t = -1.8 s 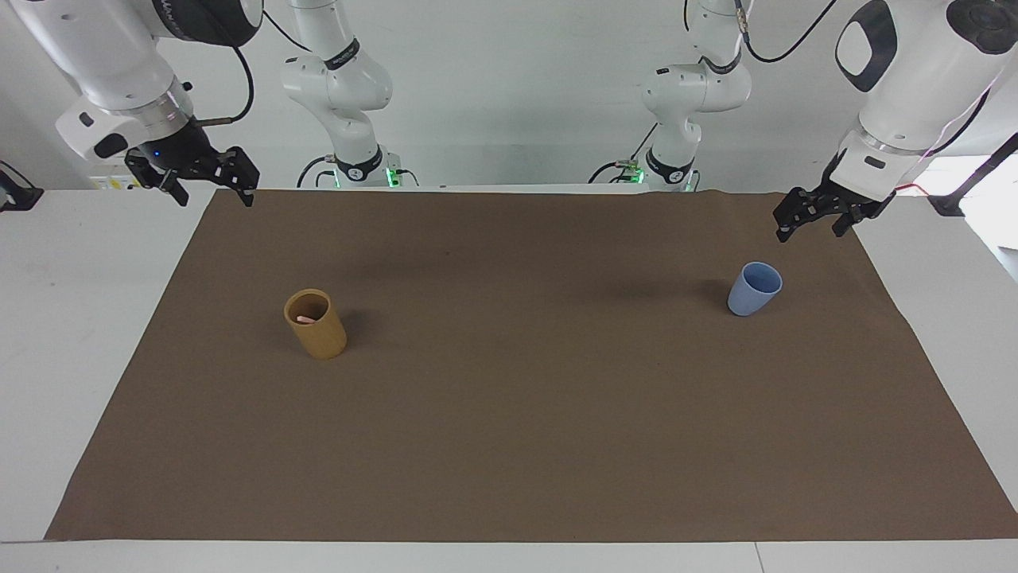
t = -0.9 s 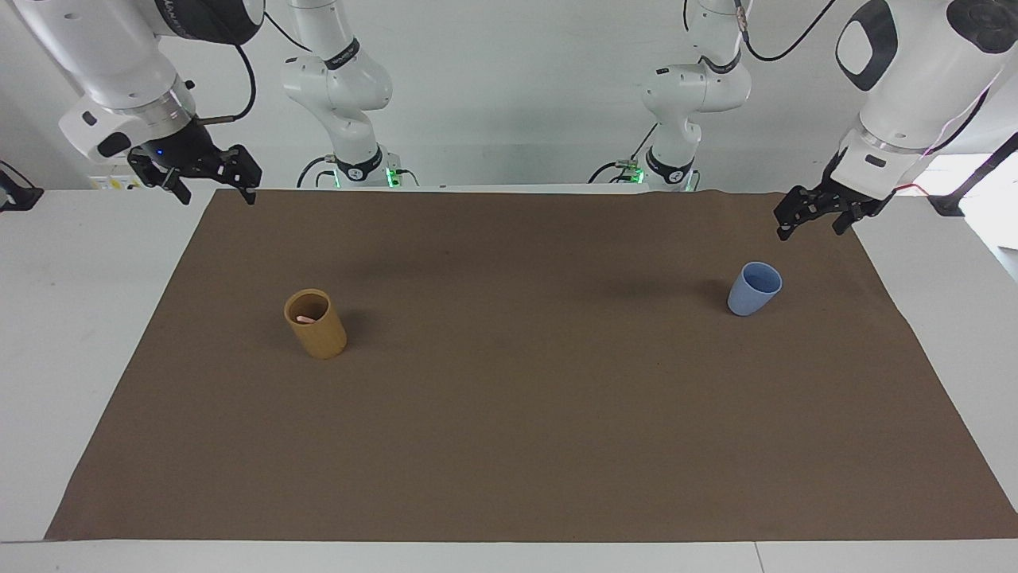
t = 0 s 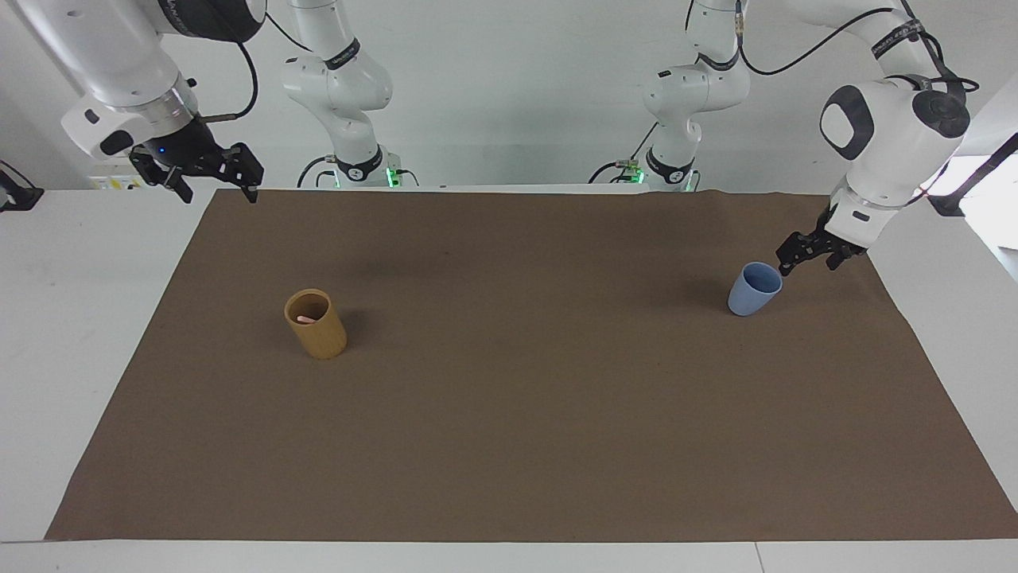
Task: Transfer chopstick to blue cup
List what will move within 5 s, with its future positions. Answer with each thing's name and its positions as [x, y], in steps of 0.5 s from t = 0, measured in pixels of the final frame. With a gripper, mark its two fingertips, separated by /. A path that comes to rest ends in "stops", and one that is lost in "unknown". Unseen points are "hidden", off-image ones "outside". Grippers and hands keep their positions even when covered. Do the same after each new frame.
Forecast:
blue cup: [754, 288] [754, 288] [754, 287] [754, 286] [754, 286] [742, 290] [663, 288] [579, 297] [562, 303] stops
robot's left gripper: [786, 272]/[830, 266] [769, 283]/[811, 277] [759, 288]/[800, 282] [761, 282]/[803, 276] [762, 280]/[800, 277] [774, 281]/[777, 281] [674, 282]/[675, 282] [577, 284]/[579, 284] [573, 298]/[593, 293] [579, 280]/[619, 268] [705, 268]/[752, 259]
robot's right gripper: [191, 199]/[251, 199] [191, 199]/[251, 199] [191, 199]/[251, 199] [191, 199]/[251, 199] [191, 199]/[251, 199] [191, 199]/[251, 199] [191, 199]/[251, 199] [191, 199]/[251, 199] [194, 199]/[254, 199] [222, 227]/[281, 217] [260, 287]/[312, 270]

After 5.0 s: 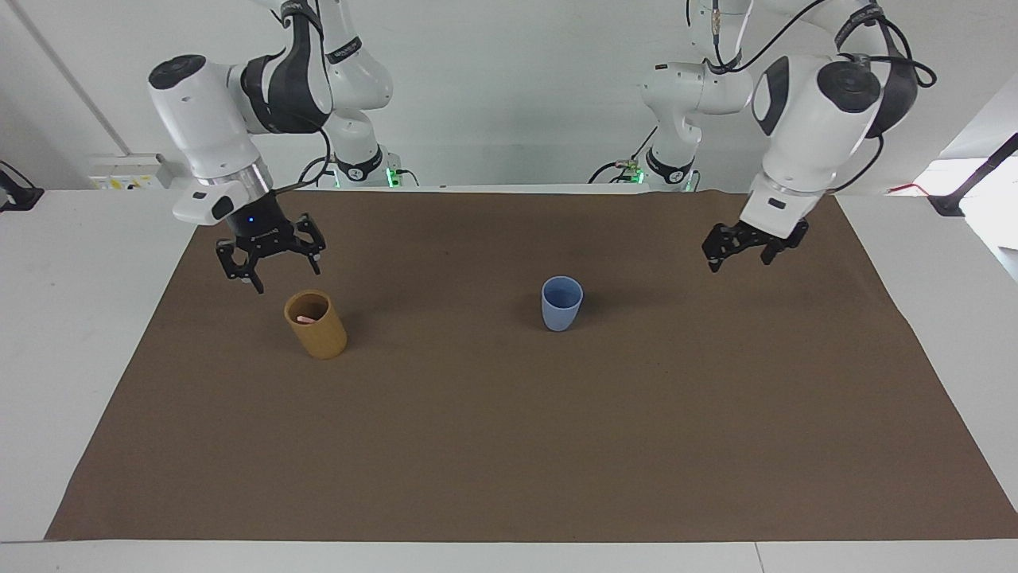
pink chopstick: [312, 323] [312, 323] [312, 323] [312, 323] [313, 324] [298, 286] [431, 240] [560, 227] [563, 255] [562, 273] [562, 297]
robot's left gripper: [717, 268]/[765, 260] [778, 267]/[827, 264] [789, 252]/[838, 248] [794, 235]/[844, 231] [798, 235]/[847, 230] [802, 235]/[853, 231] [805, 235]/[857, 230] stops
robot's right gripper: [265, 292]/[316, 275] [294, 332]/[337, 317] [295, 327]/[330, 314] [294, 334]/[323, 324] [310, 327]/[316, 324] [294, 298]/[298, 296] [392, 230]/[398, 228] [566, 235]/[571, 234] [560, 262]/[565, 262] [561, 276]/[566, 275] [526, 276]/[571, 269]

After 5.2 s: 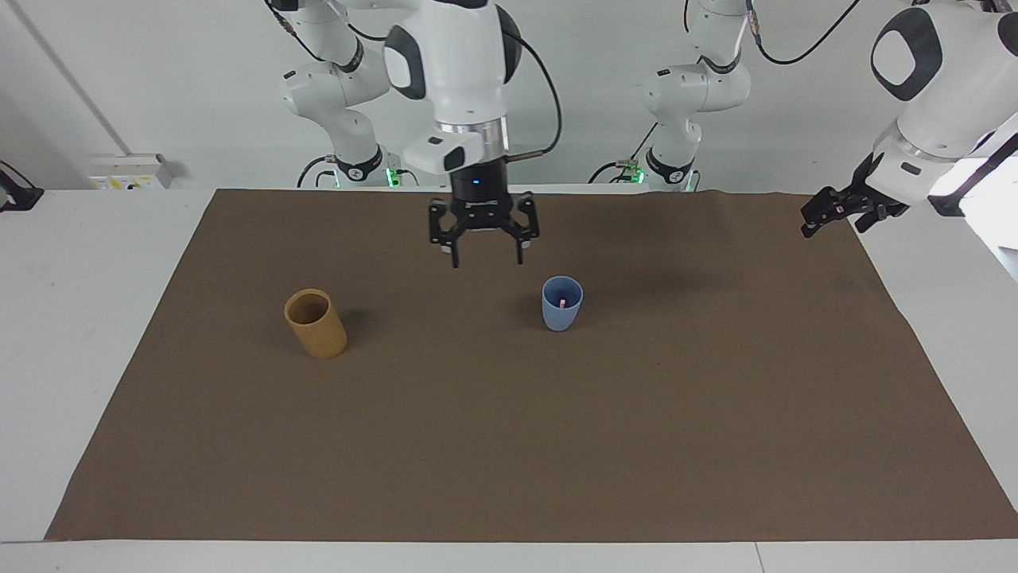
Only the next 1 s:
robot's right gripper: [459, 267]/[518, 264] [229, 190]/[290, 193] [179, 179]/[239, 179]

